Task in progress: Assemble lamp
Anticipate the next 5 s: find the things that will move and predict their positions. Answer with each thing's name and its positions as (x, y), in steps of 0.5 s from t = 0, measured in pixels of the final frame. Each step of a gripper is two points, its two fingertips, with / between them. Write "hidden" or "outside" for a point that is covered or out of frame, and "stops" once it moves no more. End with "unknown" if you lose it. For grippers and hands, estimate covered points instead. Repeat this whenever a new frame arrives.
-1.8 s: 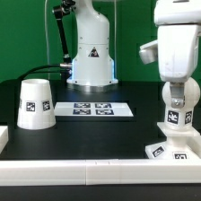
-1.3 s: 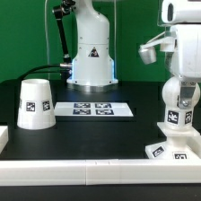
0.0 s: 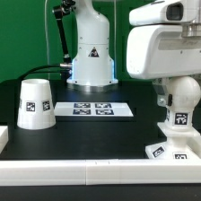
gripper: (168, 105)/(191, 100) (164, 104)/(194, 101) (161, 103)/(197, 102) (165, 101)/(199, 104) (162, 100)/outside (166, 99)/outside (166, 102)/outside (171, 106)/(192, 97) (176, 107)/(183, 97) (189, 107)/(180, 98) (186, 107)/(178, 99)

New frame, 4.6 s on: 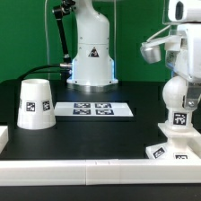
gripper: (190, 107)/(179, 98) (186, 107)/(178, 99) (179, 107)/(181, 100) (173, 106)/(191, 101) (167, 104)/(195, 101) (163, 105)/(199, 104) (168, 104)/outside (167, 103)/outside (165, 97)/outside (166, 97)/outside (148, 99)/(186, 96)

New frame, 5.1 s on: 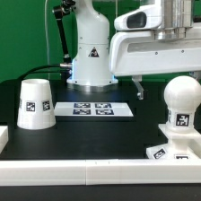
white lamp shade: (36, 105) (36, 105) (36, 105) (36, 105) (36, 105) (36, 105) (36, 105) (36, 105) (37, 104) (38, 104) (42, 102)
gripper: (147, 99)/(185, 96) (111, 97)/(147, 94) (73, 90)/(111, 89) (44, 89)/(80, 88) (37, 87)/(71, 87) (40, 82)/(72, 81) (41, 80)/(73, 79) (39, 86)/(70, 84) (43, 91)/(60, 90) (51, 91)/(53, 91) (54, 91)/(56, 91)

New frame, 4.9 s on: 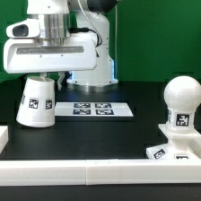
white lamp base: (178, 148) (178, 148) (178, 148) (178, 148) (178, 148) (178, 148) (178, 148) (178, 148) (176, 148) (169, 147) (163, 147)
white lamp shade: (37, 103) (63, 100) (77, 91) (84, 85) (110, 71) (141, 54) (158, 44) (178, 52) (181, 72) (174, 87) (167, 101)
gripper: (52, 91)/(53, 91) (78, 85)/(80, 84) (93, 69)/(96, 69) (94, 70)/(96, 69) (138, 40)/(141, 40) (156, 38)/(159, 37) (173, 19)/(176, 18) (199, 29)/outside outside (199, 76)/outside (197, 76)/outside

